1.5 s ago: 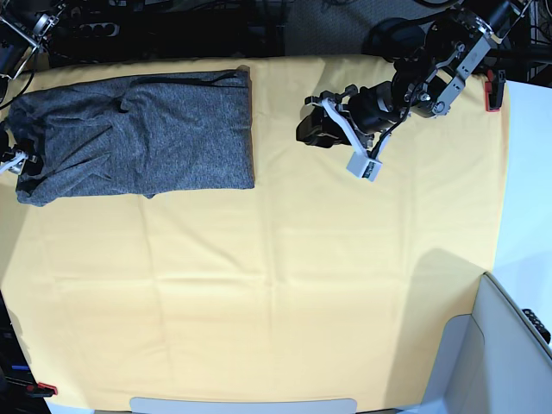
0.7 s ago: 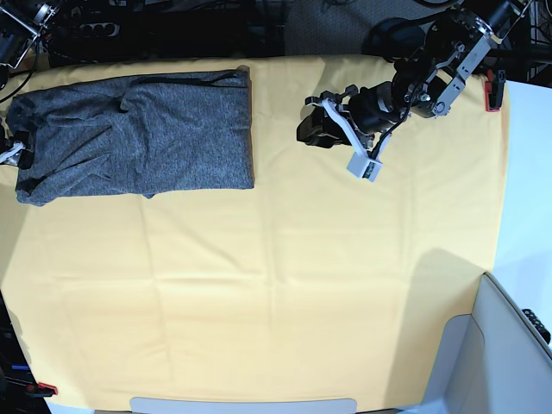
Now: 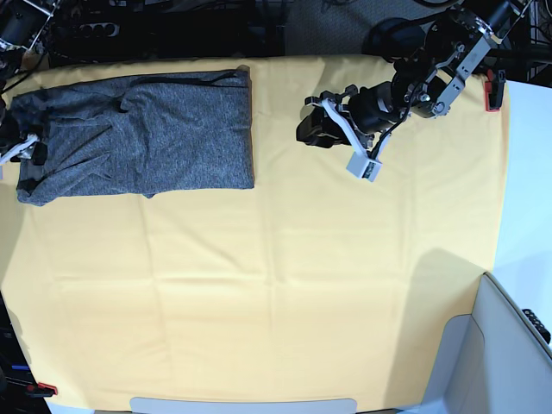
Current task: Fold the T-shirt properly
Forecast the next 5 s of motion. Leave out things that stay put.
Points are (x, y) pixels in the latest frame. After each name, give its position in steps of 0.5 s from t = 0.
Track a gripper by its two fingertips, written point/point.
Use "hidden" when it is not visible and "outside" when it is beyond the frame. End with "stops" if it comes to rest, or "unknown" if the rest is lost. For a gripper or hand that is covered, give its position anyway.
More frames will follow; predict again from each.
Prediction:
dark grey T-shirt: (138, 135) (145, 134) (152, 133) (159, 132) (175, 134) (191, 135) (200, 136) stops
robot's left gripper: (311, 137)/(298, 132) (311, 143)/(298, 138) (312, 142)/(299, 138) (314, 141)/(301, 137) (315, 140)/(302, 136) (326, 149)/(313, 145) (326, 149)/(313, 145) (326, 149)/(313, 145) (326, 147)/(313, 144) (324, 141)/(311, 137) (324, 141)/(311, 137)
robot's right gripper: (51, 156)/(33, 153) (66, 143)/(46, 144) (64, 149)/(62, 149) (104, 137)/(103, 137) (119, 142)/(118, 142) (185, 154)/(184, 155) (255, 151)/(253, 153) (242, 128)/(232, 136) (222, 154)/(197, 170) (161, 136)/(158, 136) (192, 134)/(191, 135)

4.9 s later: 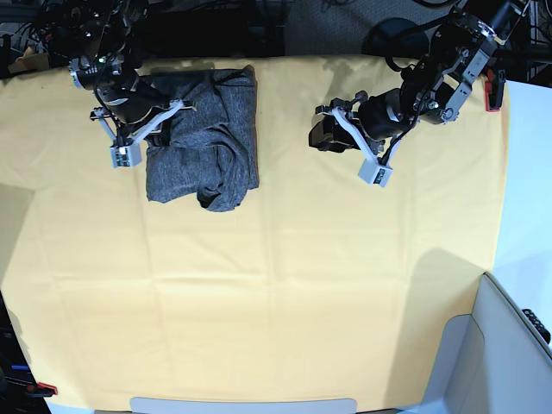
dark grey T-shirt: (200, 136) (206, 134) (212, 132) (214, 131) (214, 131) (216, 130) stops
robot's left gripper: (324, 141)/(311, 138) (324, 141)/(311, 137) (324, 142)/(311, 138) (324, 141)/(311, 138) (324, 141)/(311, 137) (324, 141)/(311, 137) (327, 140)/(314, 137) (356, 136)/(344, 135) (369, 121)/(357, 118) (362, 112)/(349, 109) (362, 112)/(349, 109)
robot's right gripper: (173, 136)/(172, 137) (217, 121)/(216, 121) (186, 121)/(180, 122) (184, 162)/(168, 164) (207, 133)/(206, 133) (260, 111)/(259, 111) (268, 123)/(268, 123) (188, 197)/(188, 196) (144, 190)/(130, 189) (174, 171)/(146, 185) (192, 182)/(167, 187)

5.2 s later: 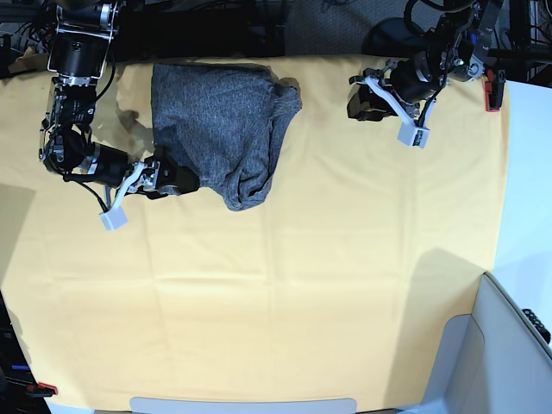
dark grey T-shirt: (220, 129) (220, 130) (219, 130) (219, 130) (219, 131) (219, 131) (219, 132) (220, 134) (223, 140) stops
robot's left gripper: (362, 112)/(349, 109) (357, 99)/(343, 96) (312, 107)/(297, 101) (290, 93)/(277, 87) (278, 90)/(266, 85) (264, 84)/(253, 78) (262, 84)/(258, 82) (276, 110)/(274, 109) (285, 164)/(284, 163) (290, 140)/(289, 139) (292, 116)/(282, 111)
robot's right gripper: (196, 181)/(171, 187) (187, 174)/(178, 175) (191, 173)/(184, 174) (191, 174)/(184, 175) (193, 174)/(186, 175) (195, 174)/(188, 175) (194, 175)/(187, 176) (176, 171)/(168, 171) (181, 166)/(172, 166) (176, 162)/(167, 162) (173, 167)/(163, 167)

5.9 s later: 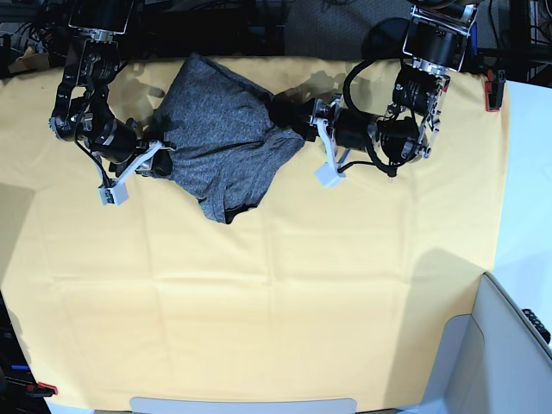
robot's left gripper: (285, 114)/(273, 111) (281, 116)/(270, 112) (282, 117)/(265, 111) (266, 124)/(248, 118) (262, 126)/(247, 122) (267, 137)/(263, 136) (261, 166)/(257, 164) (254, 160)/(249, 158) (258, 168)/(254, 166) (287, 199)/(272, 192) (303, 187)/(299, 186)
robot's right gripper: (173, 166)/(163, 167) (176, 167)/(166, 167) (177, 167)/(167, 167) (177, 166)/(167, 167) (177, 166)/(167, 167) (175, 162)/(170, 162) (184, 139)/(178, 140) (180, 129)/(173, 130) (181, 126)/(174, 127) (174, 142)/(155, 141) (146, 197)/(134, 197)

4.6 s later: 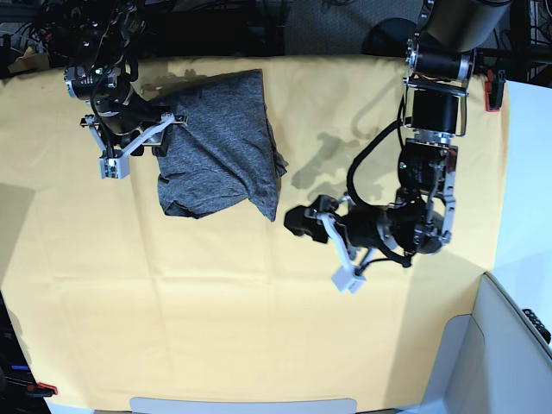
robot's left gripper: (302, 223)/(286, 218) (293, 169)/(292, 168) (248, 122)/(247, 122) (257, 112)/(257, 112) (293, 101)/(292, 101) (304, 165)/(303, 165) (264, 181)/(263, 181) (267, 175)/(266, 175) (292, 194)/(291, 194) (421, 182)/(420, 181) (443, 37)/(442, 37)
robot's right gripper: (170, 148)/(151, 148) (150, 203)/(149, 203) (178, 174)/(178, 174) (175, 194)/(174, 194) (156, 222)/(155, 222) (162, 153)/(162, 153) (169, 116)/(168, 116) (164, 113)/(163, 113) (148, 129)/(147, 129) (71, 138)/(70, 138) (95, 16)/(94, 16)

